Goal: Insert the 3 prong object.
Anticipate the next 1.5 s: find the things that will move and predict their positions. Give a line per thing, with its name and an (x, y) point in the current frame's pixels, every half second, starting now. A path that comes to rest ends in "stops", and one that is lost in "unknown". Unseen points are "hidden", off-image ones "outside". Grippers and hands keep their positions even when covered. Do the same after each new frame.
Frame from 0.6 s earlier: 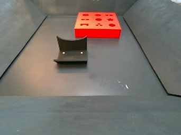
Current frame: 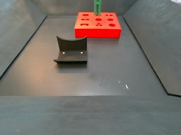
green three-prong peg: (98, 6) (100, 9) (99, 11) (100, 12)

